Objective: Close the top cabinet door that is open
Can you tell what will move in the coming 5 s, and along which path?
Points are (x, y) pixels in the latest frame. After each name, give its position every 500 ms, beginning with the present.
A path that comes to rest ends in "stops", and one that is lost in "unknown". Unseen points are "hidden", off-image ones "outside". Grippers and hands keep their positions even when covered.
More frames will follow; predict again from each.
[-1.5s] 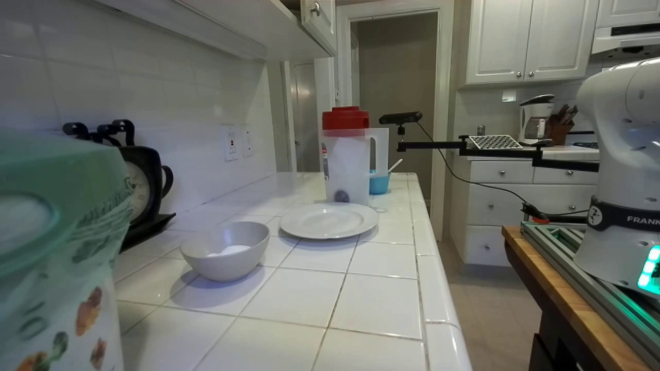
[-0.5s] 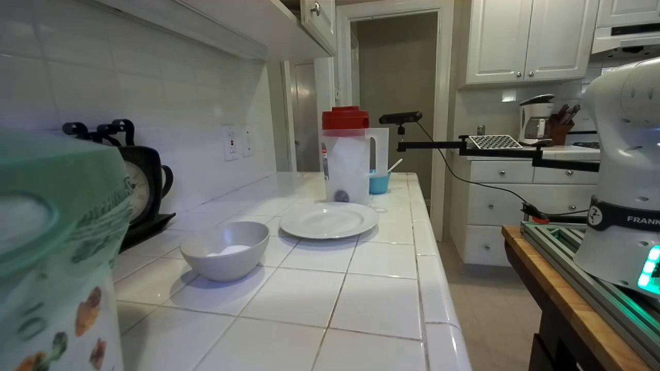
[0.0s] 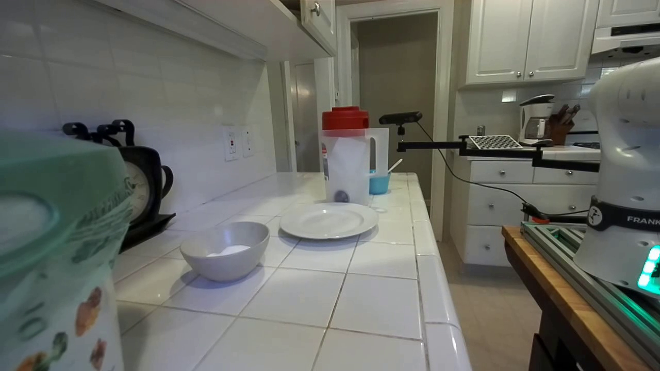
white cabinet door: hidden hidden hidden hidden hidden (349, 2) (337, 4) (316, 6) (292, 7) stops

